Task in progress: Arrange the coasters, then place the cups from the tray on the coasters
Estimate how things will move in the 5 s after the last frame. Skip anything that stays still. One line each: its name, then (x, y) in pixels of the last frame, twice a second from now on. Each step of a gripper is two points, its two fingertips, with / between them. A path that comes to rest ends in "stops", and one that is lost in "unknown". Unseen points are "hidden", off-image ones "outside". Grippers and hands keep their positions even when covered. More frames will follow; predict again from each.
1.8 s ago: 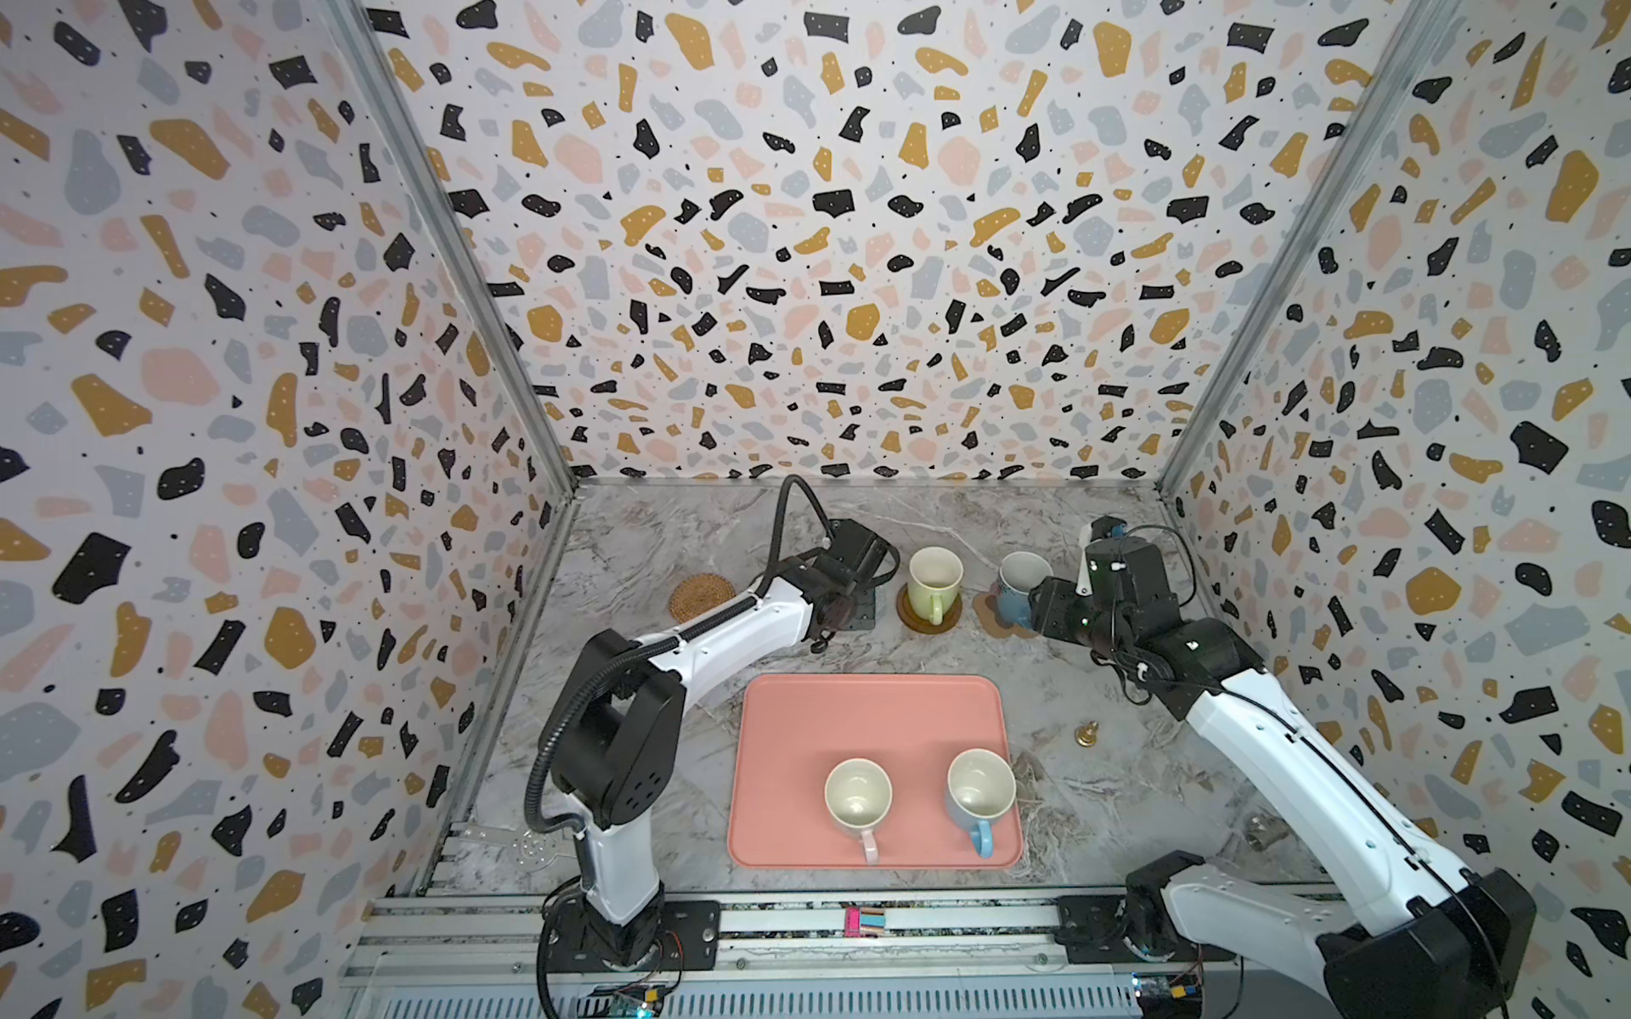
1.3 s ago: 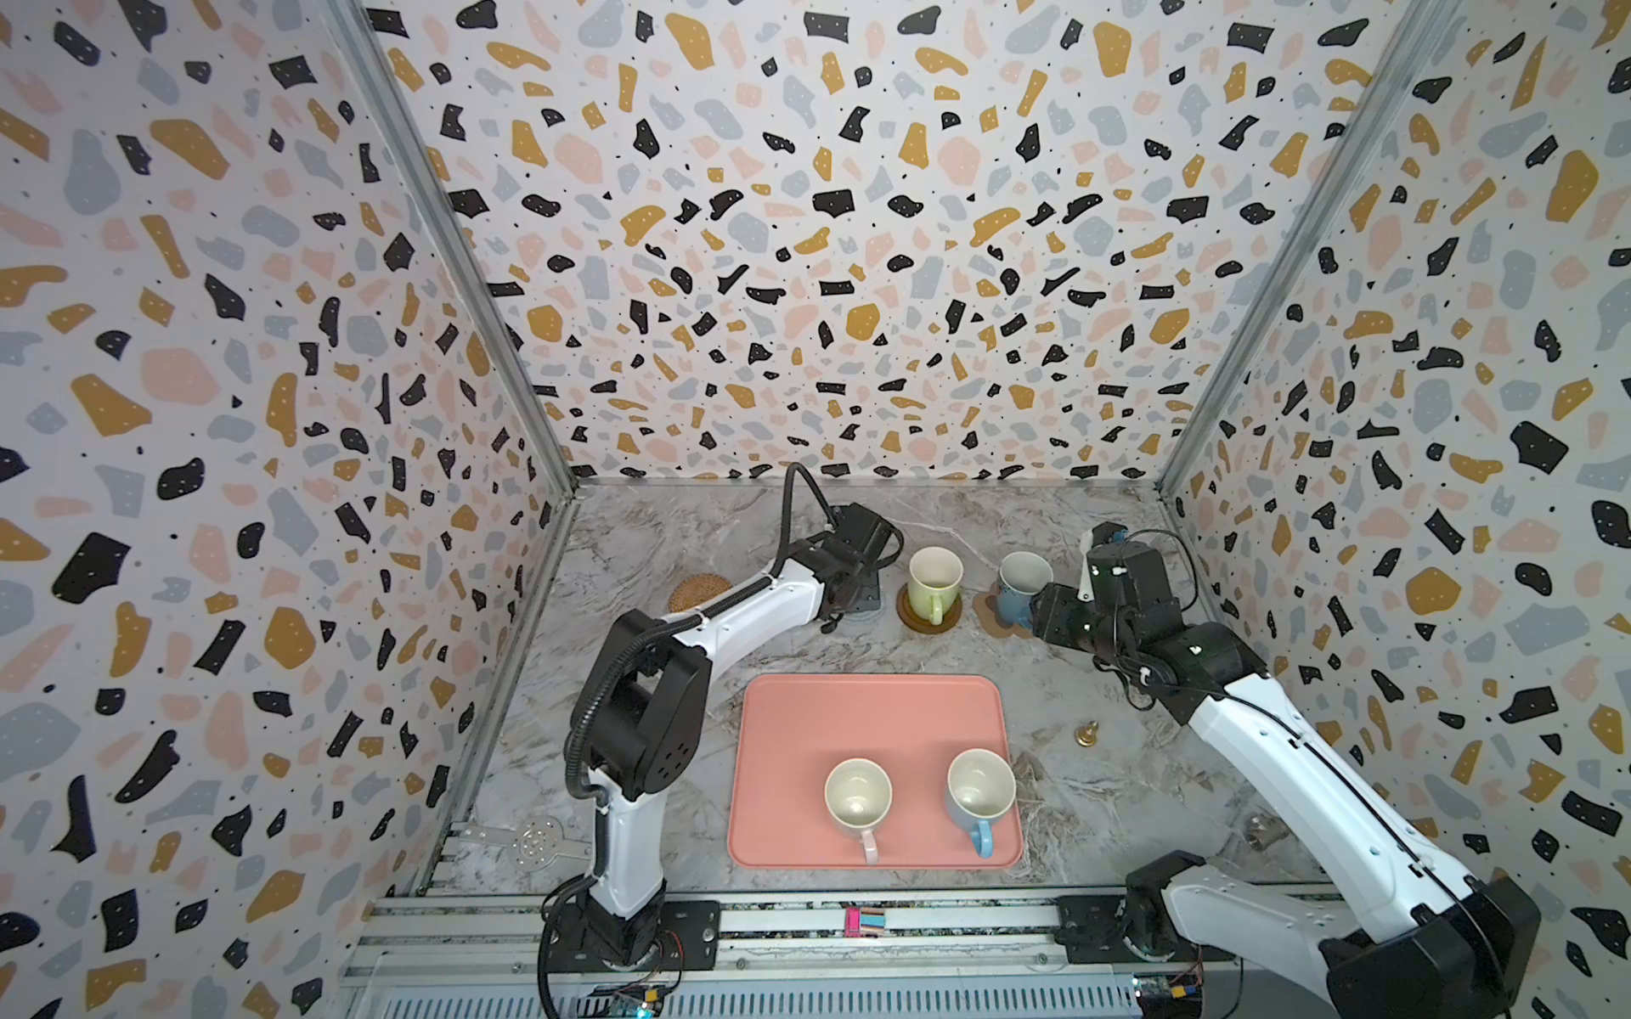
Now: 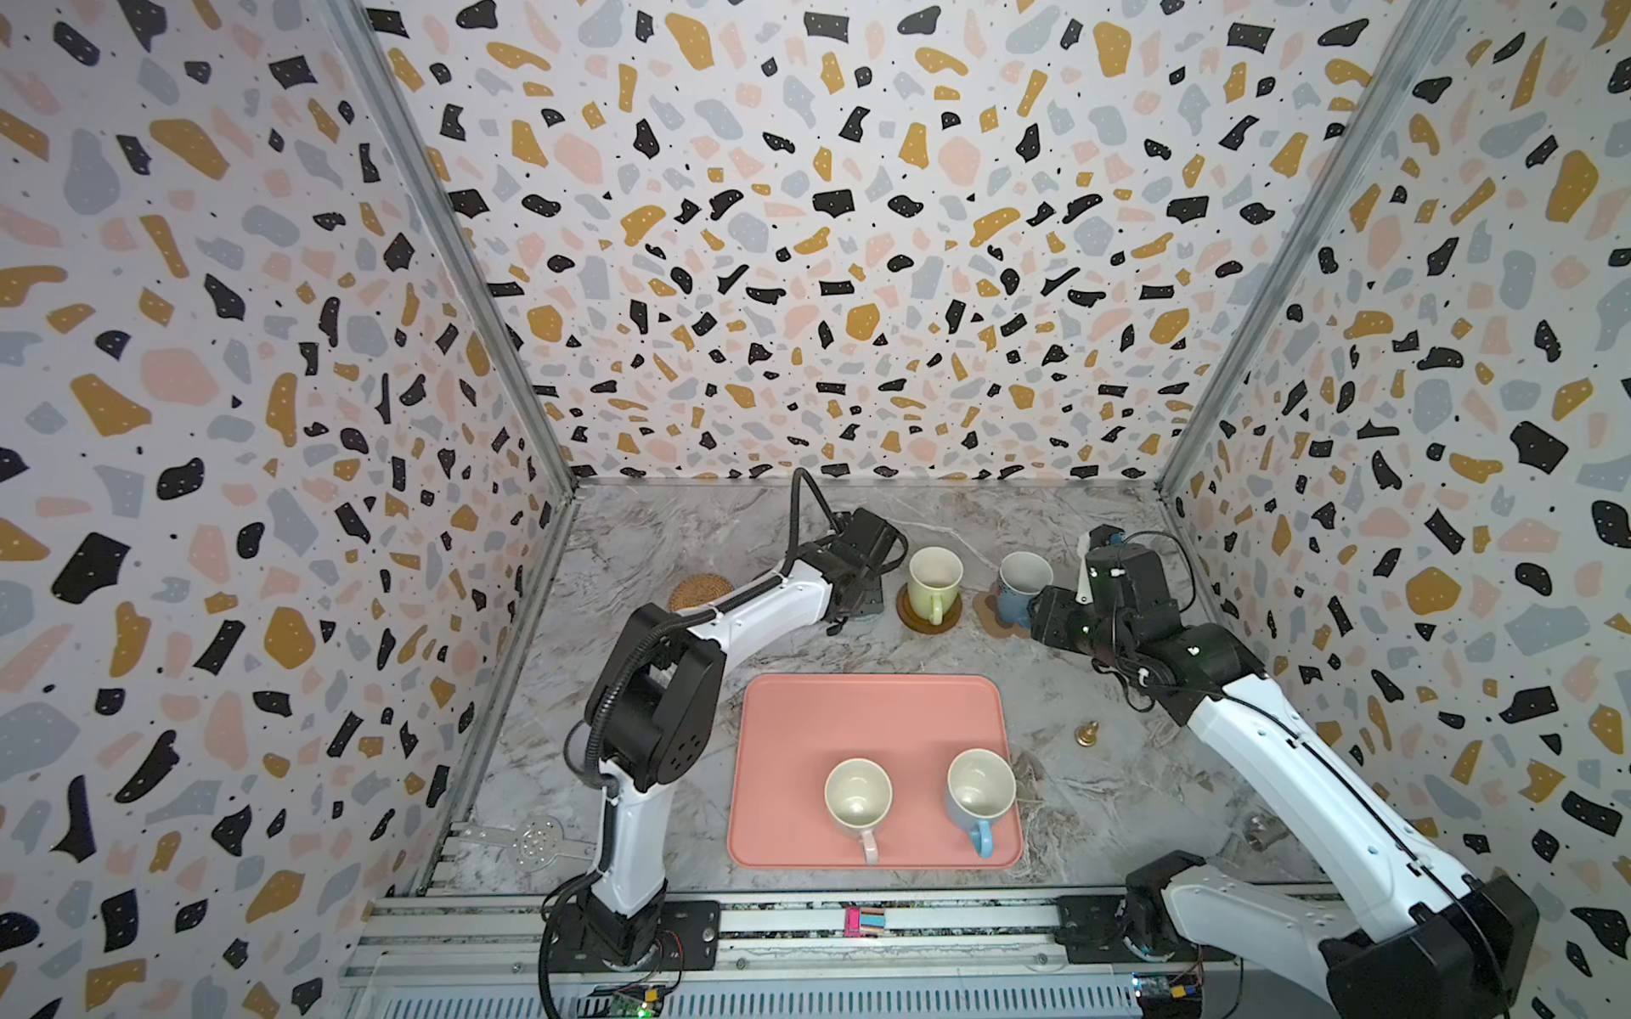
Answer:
robot's left gripper: (850, 597)/(857, 596) (853, 599)/(860, 599) (857, 589)/(873, 588) (857, 593)/(881, 591) (847, 593)/(870, 591) (839, 596)/(862, 595) (839, 589)/(870, 587) (836, 595)/(871, 592) (819, 656)/(856, 652) (843, 732)/(883, 729) (841, 795)/(885, 791)
robot's right gripper: (1030, 604)/(1065, 613) (1030, 604)/(1065, 614) (1030, 606)/(1064, 616) (1030, 606)/(1064, 616) (1030, 607)/(1064, 616) (1030, 607)/(1065, 617) (1033, 610)/(1067, 619) (1031, 605)/(1065, 614) (1015, 606)/(1049, 613) (1006, 600)/(1039, 605) (1000, 596)/(1032, 600)

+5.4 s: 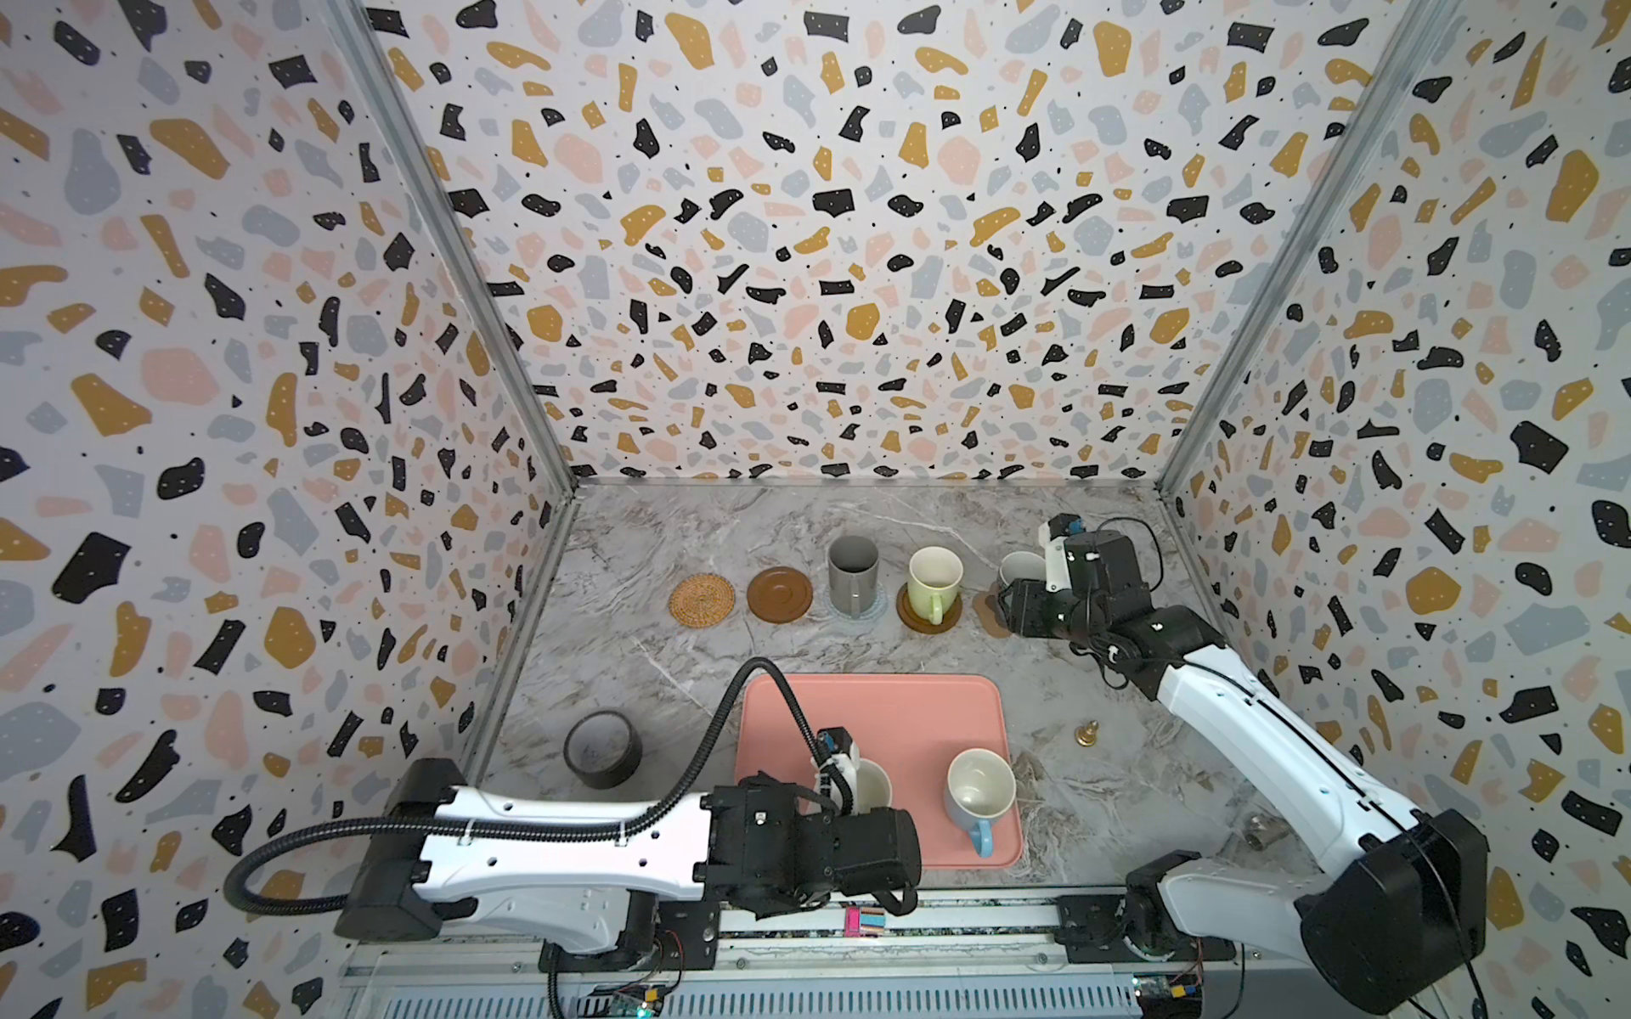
pale pink mug: (859, 797) (859, 797) (859, 797) (859, 797) (857, 794) (856, 789) (854, 785) (851, 781) (844, 770) (826, 738) (811, 697)
robot's left gripper: (847, 845)/(893, 840) (850, 858)/(895, 853) (843, 850)/(886, 843) (838, 843)/(876, 839) (837, 840)/(869, 839) (841, 833)/(863, 833) (840, 828)/(854, 828) (840, 823)/(849, 823) (833, 813)/(842, 813) (822, 785)/(831, 784) (793, 741)/(803, 740)
robot's right gripper: (1001, 596)/(1033, 600) (1008, 596)/(1040, 600) (1013, 602)/(1045, 607) (1018, 605)/(1050, 610) (1018, 605)/(1050, 610) (1018, 606)/(1050, 611) (1018, 606)/(1050, 611) (1020, 608)/(1052, 613) stops

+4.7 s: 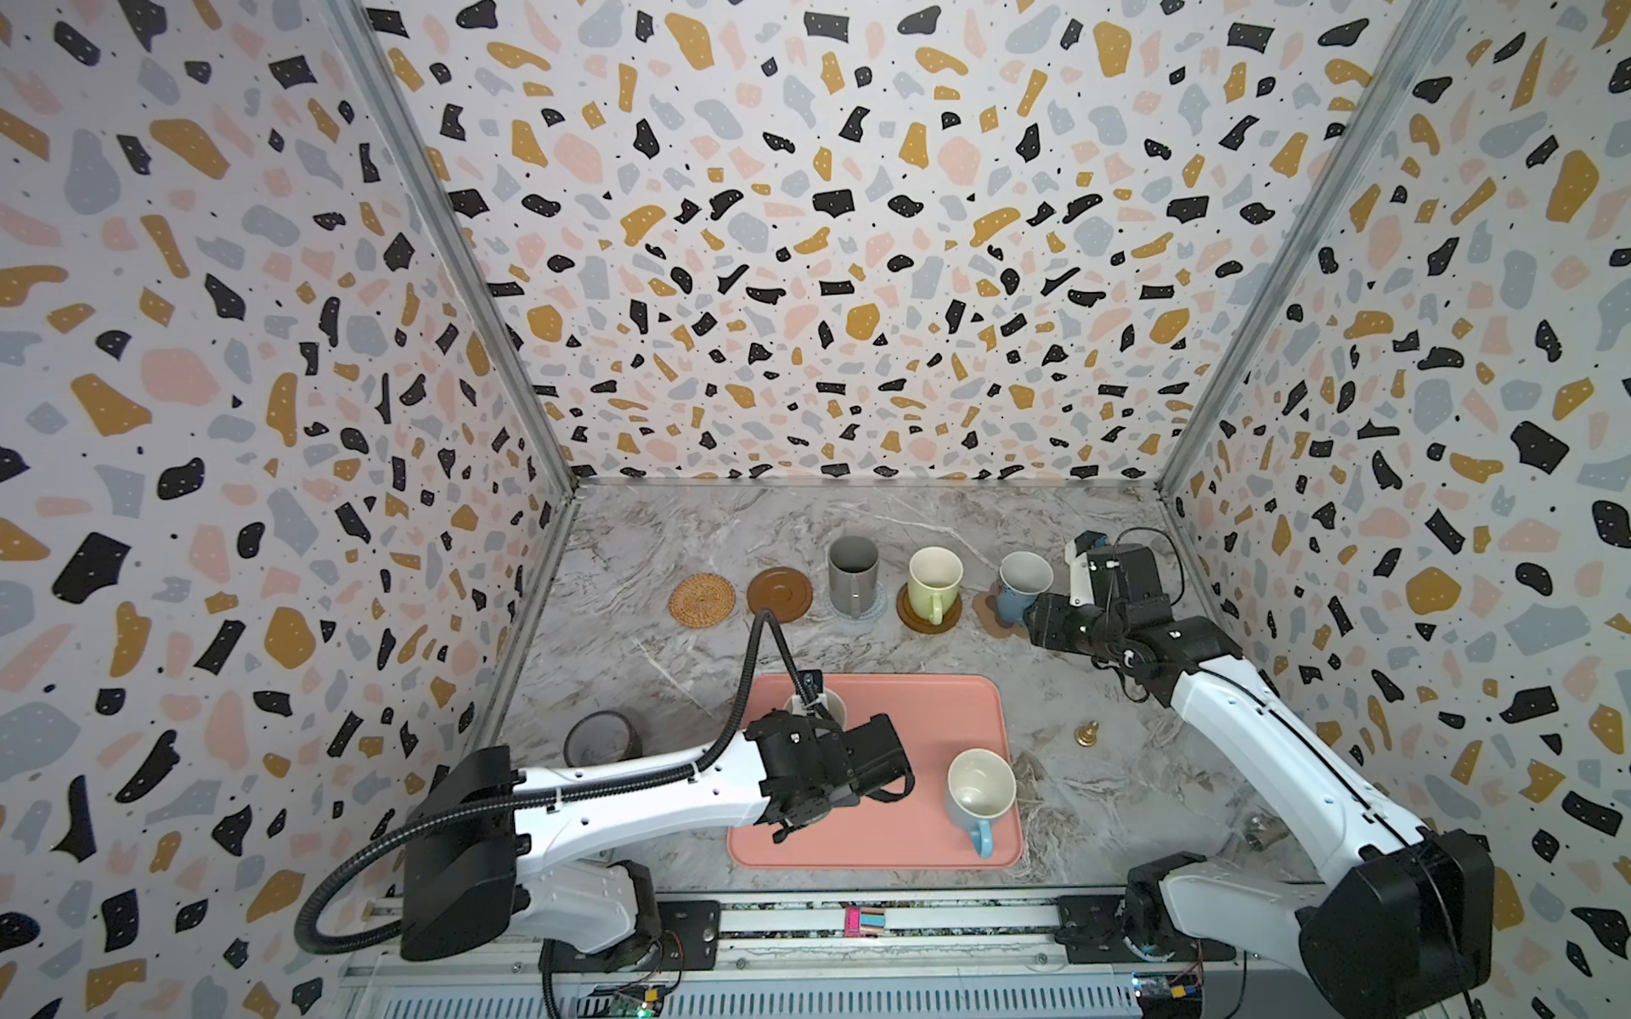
pale pink mug: (815, 721) (808, 681) (800, 641) (793, 601) hidden hidden hidden (775, 573) stops
robot's left gripper: (811, 767)/(820, 767) (784, 719)/(793, 718) (776, 678)/(785, 677) (765, 638)/(774, 637) (767, 608)/(775, 608) stops

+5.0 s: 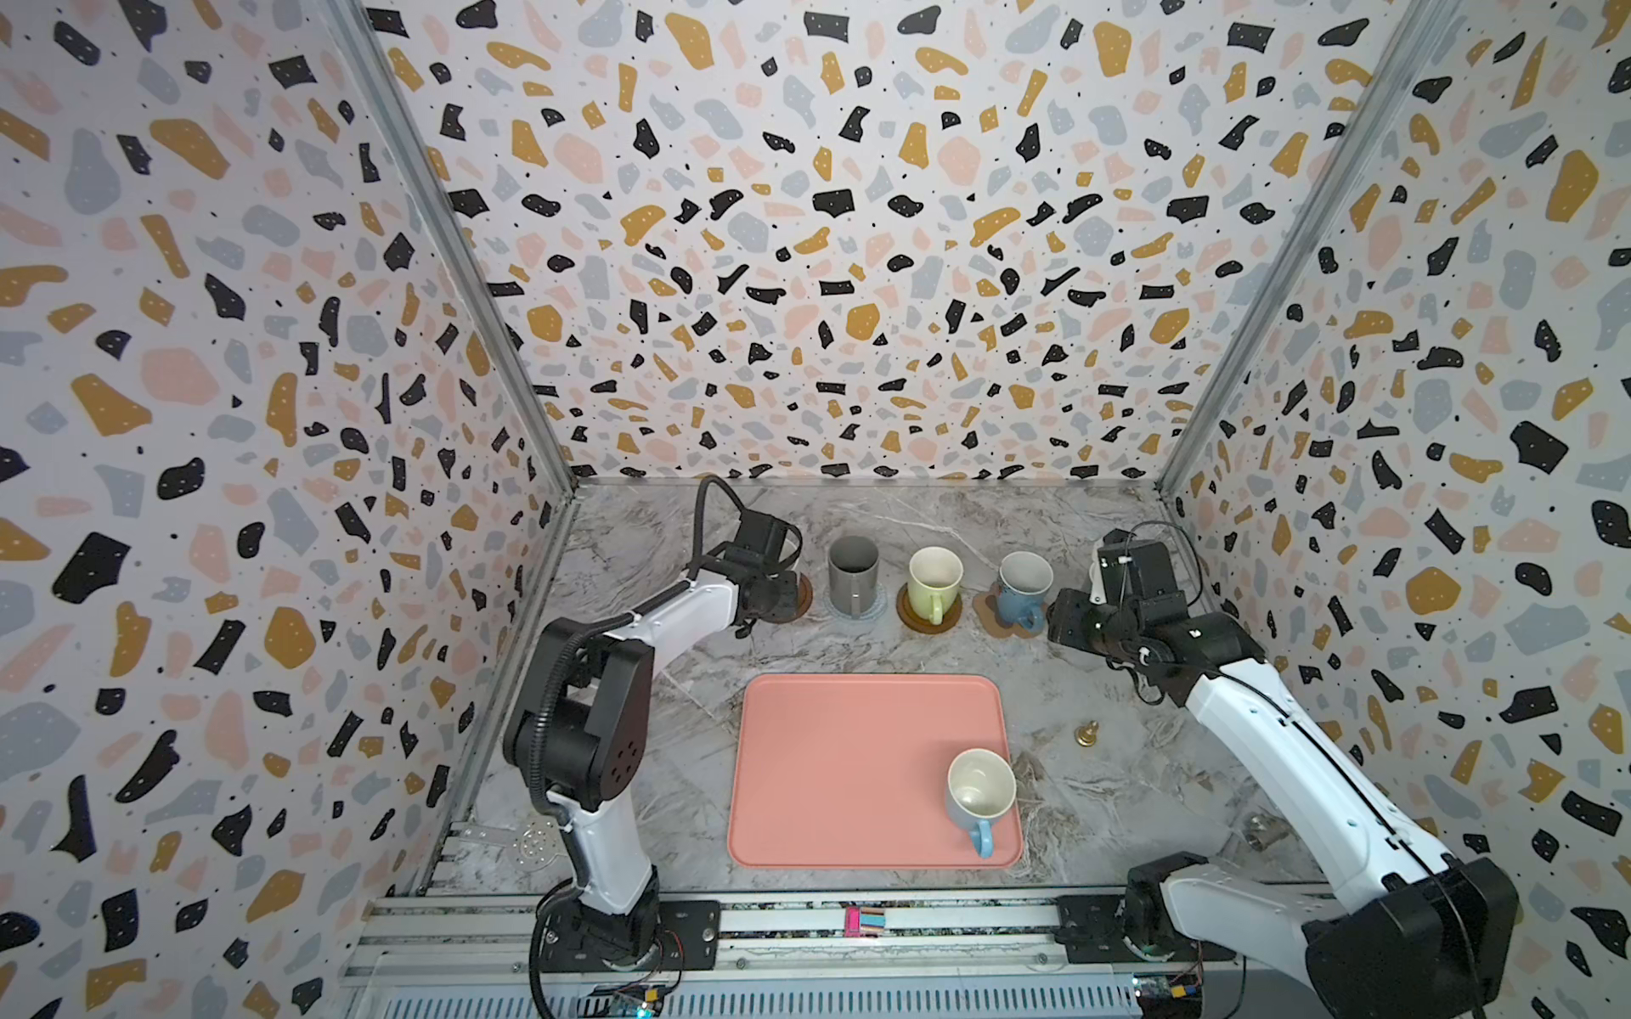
robot's left gripper: (770, 598)/(779, 598) (767, 596)/(782, 596) (765, 596)/(785, 595) (767, 600)/(787, 599) (763, 600)/(786, 598) (755, 601)/(785, 599) (821, 639)/(854, 642) (887, 723)/(922, 733) (945, 810)/(984, 824) (974, 835)/(1016, 851) (958, 832)/(1000, 847)

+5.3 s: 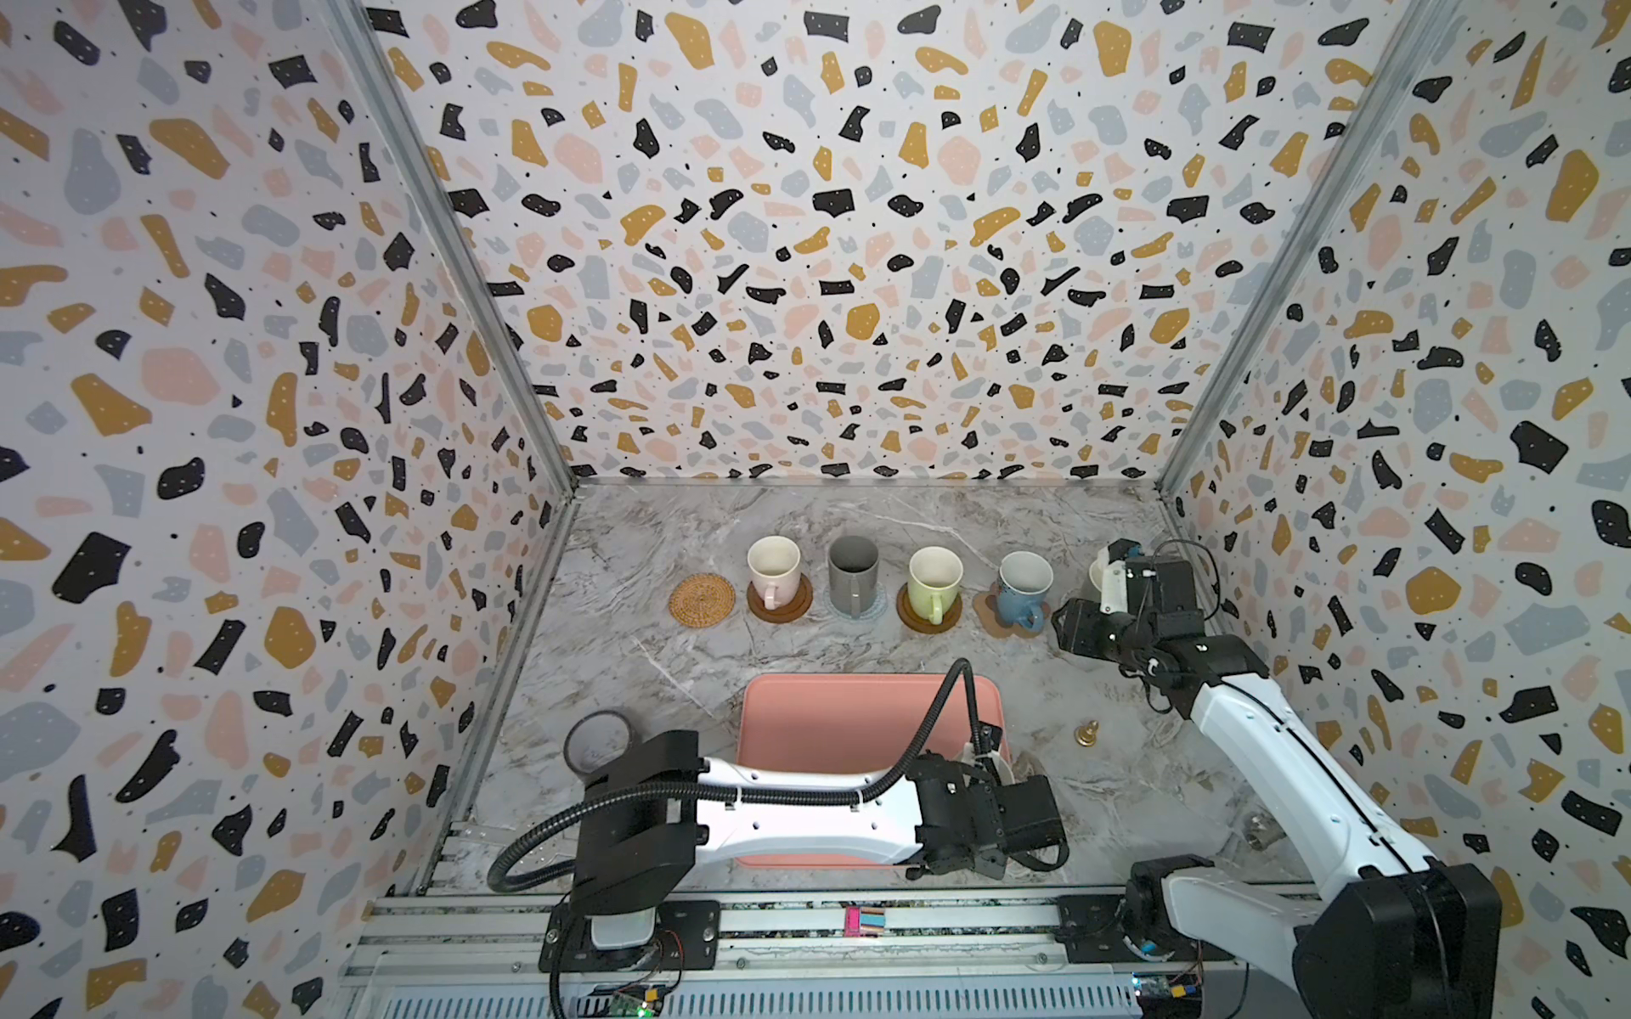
light blue mug with white interior: (981, 792) (981, 792) (981, 792) (981, 791) (979, 787) (968, 780) (916, 744) (843, 698) (787, 659) (758, 637) (741, 616)
robot's left gripper: (950, 821)/(990, 835) (942, 819)/(978, 833) (943, 821)/(972, 834) (947, 819)/(967, 828) (956, 814)/(968, 820) (945, 811)/(954, 815) (907, 779)/(917, 781) (837, 741)/(846, 742) (777, 699)/(785, 699) (745, 683)/(754, 683) (739, 663)/(747, 662)

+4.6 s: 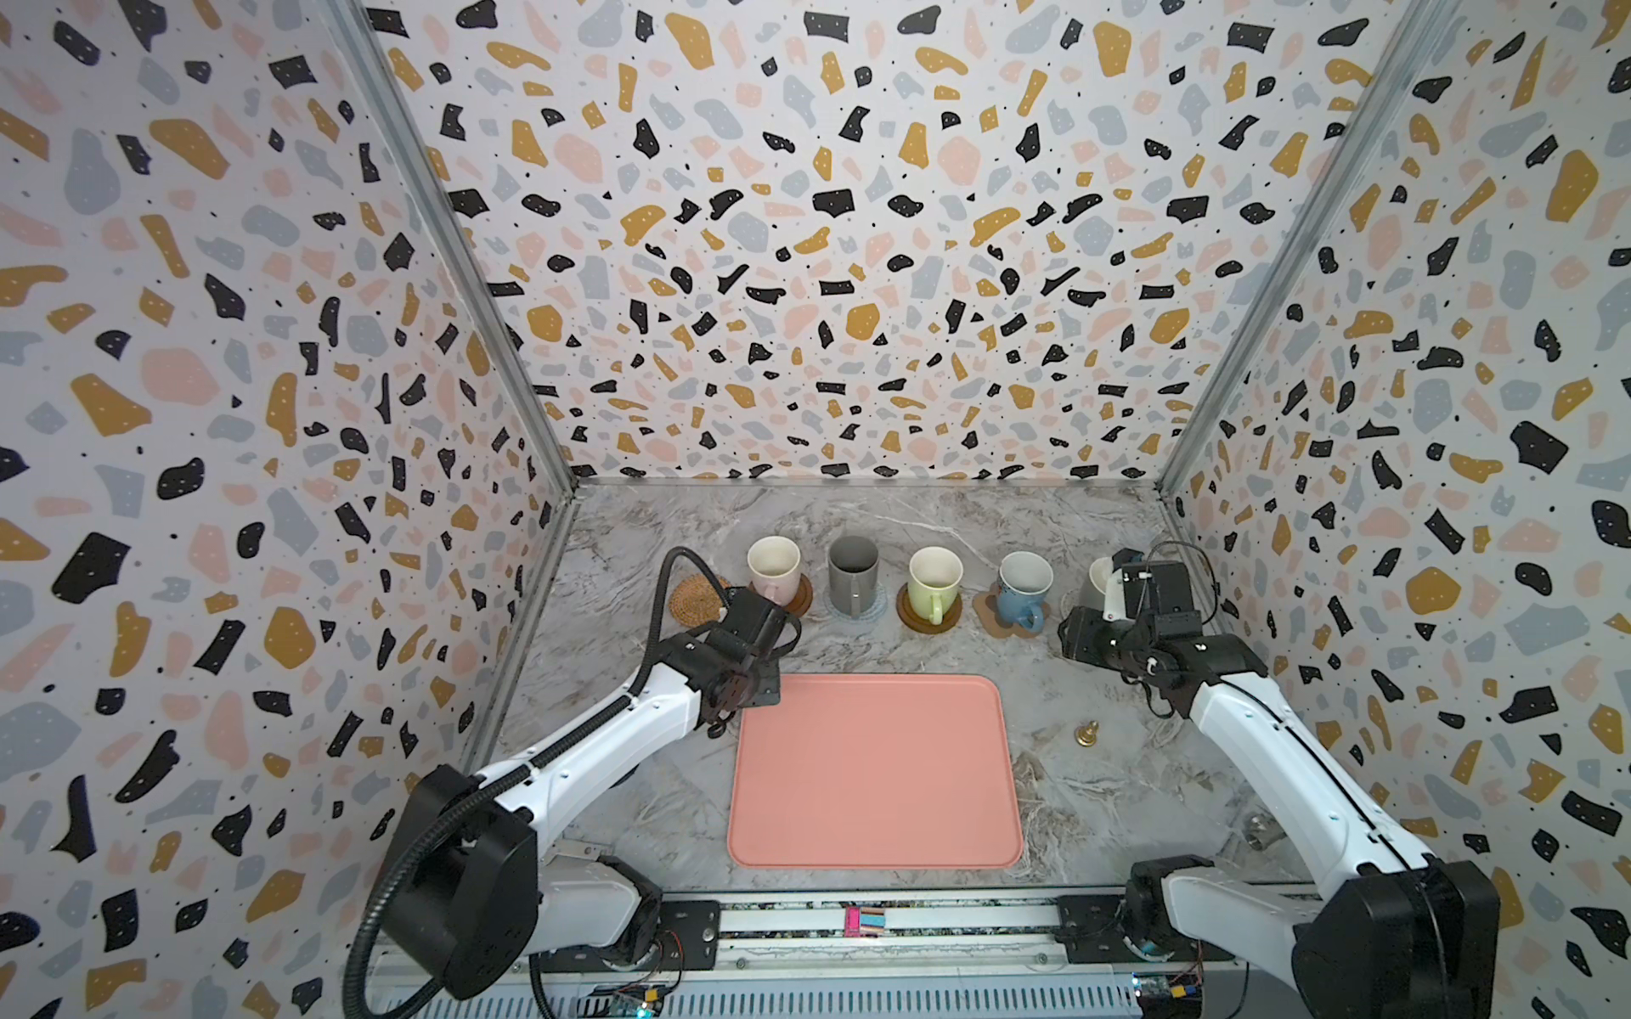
light blue mug with white interior: (752, 632) (737, 612) (722, 599) (704, 588) (698, 583) stops
robot's left gripper: (744, 679)/(752, 679) (735, 660)/(743, 659) (712, 653)/(720, 652) (701, 629)/(708, 628) (697, 627)/(704, 627) (696, 610)/(703, 609) (693, 600)/(699, 600) (691, 605)/(697, 605) (690, 605)/(696, 605) (682, 600)/(704, 600) (667, 590)/(702, 589)

